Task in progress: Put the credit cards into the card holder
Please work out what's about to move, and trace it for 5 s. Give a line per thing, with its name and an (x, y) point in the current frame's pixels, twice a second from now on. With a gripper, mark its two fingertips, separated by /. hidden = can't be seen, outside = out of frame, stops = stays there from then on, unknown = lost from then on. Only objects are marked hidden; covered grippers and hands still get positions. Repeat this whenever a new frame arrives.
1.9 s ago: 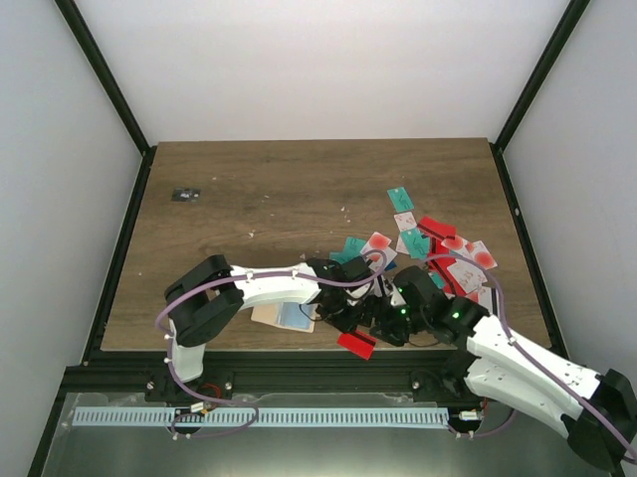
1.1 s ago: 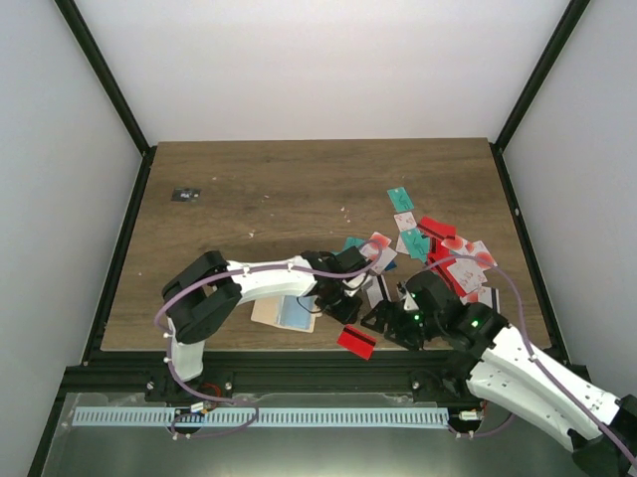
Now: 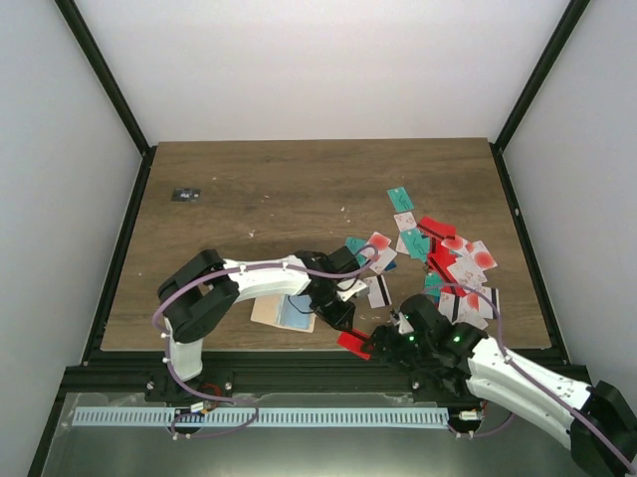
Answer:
red card with black stripe: (355, 343) (356, 344) (356, 345) (354, 335) (351, 296) (343, 230) (337, 192) (333, 181) (322, 187) (303, 220) (283, 273)
robot's left gripper: (345, 326)/(350, 330) (344, 330)/(349, 334) (344, 332)/(349, 335) (341, 331)/(346, 334) (329, 269)/(337, 270) (302, 230)/(314, 224) (317, 205)/(323, 197) (324, 195)/(327, 189) (327, 187)/(327, 187) (288, 229)/(288, 229) (268, 298)/(268, 298)
robot's right gripper: (361, 350)/(380, 362) (356, 345)/(371, 357) (355, 351)/(366, 359) (360, 352)/(360, 352) (355, 311)/(355, 312) (343, 242)/(343, 243) (334, 204)/(333, 204) (332, 197)/(332, 197) (328, 199)/(327, 200) (323, 234)/(331, 240) (307, 297)/(317, 299)

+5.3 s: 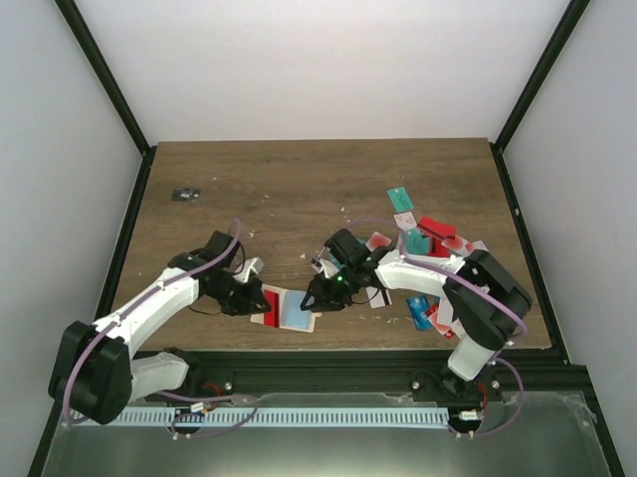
red card with black stripe: (269, 308) (274, 309) (279, 310) (284, 307) (288, 305) (290, 304) (293, 304) (298, 304) (303, 303) stops
robot's left gripper: (269, 310)/(270, 309) (276, 311)/(276, 311) (279, 312)/(279, 312) (284, 308)/(284, 308) (287, 306)/(287, 306) (290, 305)/(290, 305) (292, 305)/(292, 305) (296, 306)/(296, 306) (301, 305)/(301, 305) (303, 305)/(304, 305) (304, 306)/(309, 303)
robot's right gripper: (301, 308)/(311, 310) (308, 307)/(318, 308) (312, 300)/(321, 301) (310, 294)/(319, 295) (310, 293)/(318, 294) (310, 290)/(320, 291) (319, 299)/(324, 299) (324, 307)/(326, 307) stops

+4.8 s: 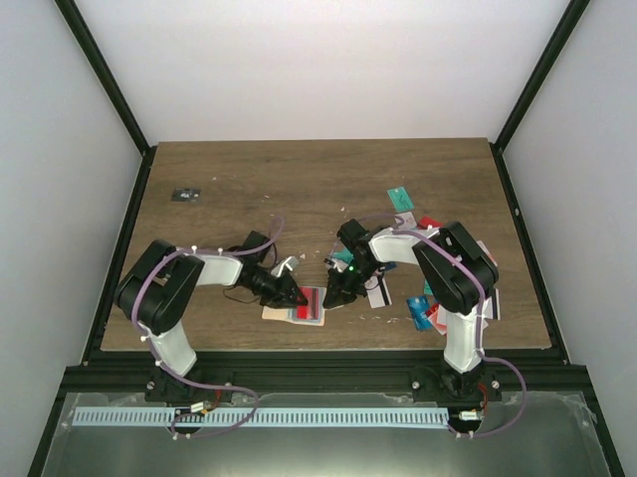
robot's left gripper: (304, 305)/(307, 304) (297, 307)/(308, 304) (284, 309)/(299, 305) (290, 304)/(291, 304) (299, 302)/(299, 302) (302, 302)/(303, 302) (303, 302)/(303, 302) (304, 302)/(304, 302) (302, 302)/(303, 302) (294, 304)/(295, 304) (283, 294)/(285, 294)
robot's right gripper: (325, 305)/(327, 305) (323, 294)/(324, 294) (325, 283)/(327, 283) (317, 278)/(321, 278) (315, 284)/(320, 285) (319, 292)/(325, 294) (319, 293)/(325, 294) (314, 291)/(320, 293) (309, 294)/(314, 295) (307, 300)/(312, 301) (298, 301)/(304, 302)

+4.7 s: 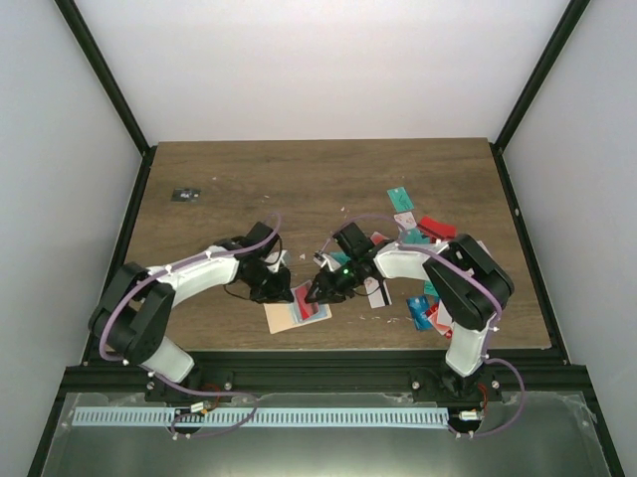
white card with black stripe: (449, 308) hidden hidden (449, 308) (449, 308) (449, 308) (449, 308) (433, 310) (398, 322) (382, 341) (382, 341)
white floral card: hidden (466, 273) hidden hidden (466, 273) (466, 273) (466, 273) (444, 275) (402, 279) (375, 292) (375, 292)
white floral card: hidden (469, 323) hidden (469, 323) (469, 323) (469, 323) (469, 323) (454, 323) (424, 330) (409, 343) (409, 343)
robot's left gripper: (292, 300)/(293, 300) (274, 285)/(277, 285) (251, 263)/(258, 261) (273, 262)/(282, 260) (341, 263)/(350, 263) (357, 265)/(366, 265) (344, 280)/(353, 281) (343, 280)/(351, 280) (341, 279)/(349, 280) (342, 281)/(351, 281) (348, 289)/(356, 289)
robot's right gripper: (306, 301)/(311, 302) (280, 300)/(287, 301) (250, 282)/(260, 284) (297, 241)/(314, 244) (417, 250)/(447, 268) (475, 266)/(497, 295) (484, 275)/(499, 298) (454, 271)/(469, 288) (401, 275)/(416, 290) (379, 286)/(396, 304) (391, 297)/(424, 315)

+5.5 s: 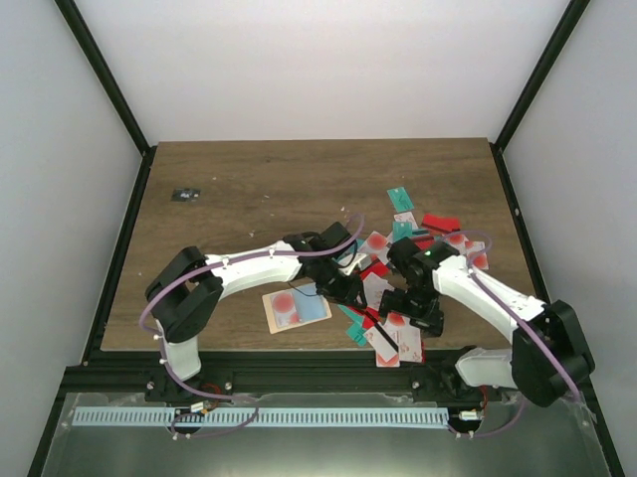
white card with black stripe: (382, 341) (382, 341) (382, 341) (382, 341) (382, 340) (382, 338) hidden (358, 302) (355, 301) (356, 290) (349, 270)
robot's left gripper: (357, 304)/(365, 306) (354, 304)/(362, 306) (349, 306)/(358, 308) (348, 306)/(356, 308) (347, 307)/(355, 308) (347, 306)/(355, 308) (346, 306)/(354, 308) (331, 288)/(341, 288) (337, 289)/(347, 286) (347, 287)/(348, 287) (336, 265)/(337, 265)
robot's right gripper: (383, 323)/(422, 336) (373, 348)/(414, 356) (374, 364)/(412, 370) (371, 361)/(408, 367) (373, 358)/(406, 363) (371, 355)/(397, 359) (369, 348)/(391, 351) (356, 324)/(377, 325) (352, 316)/(372, 317) (352, 312)/(372, 313) (357, 293)/(387, 299)

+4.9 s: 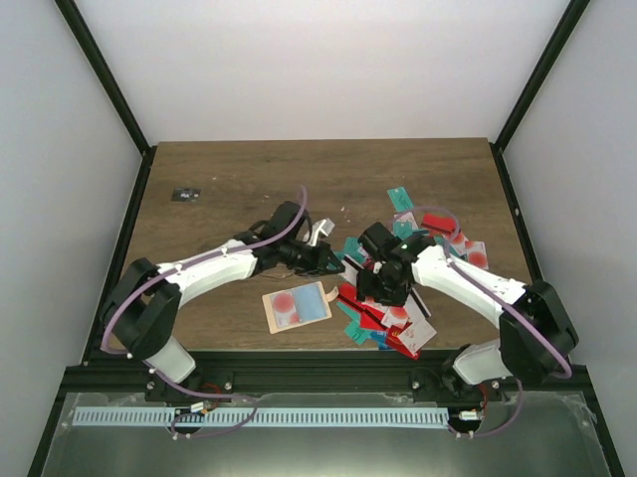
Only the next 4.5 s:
white card with black stripe: (353, 271) (324, 259) (325, 269) (329, 273) (327, 257) (324, 236) (320, 230) (301, 273) (290, 305) (292, 311)
robot's left gripper: (343, 269)/(344, 269) (312, 256)/(312, 256) (313, 266)/(313, 266) (316, 268)/(316, 269) (306, 232)/(319, 231) (313, 222)/(316, 219) (319, 220)/(319, 220) (292, 270)/(292, 270) (288, 304)/(288, 304) (292, 305)/(292, 305)
robot's right gripper: (357, 298)/(382, 302) (339, 259)/(372, 261) (332, 274)/(348, 269) (335, 282)/(335, 282) (332, 258)/(332, 258) (326, 235)/(326, 235) (324, 231)/(325, 232) (329, 258)/(338, 261) (330, 280)/(339, 283) (327, 286)/(336, 289)

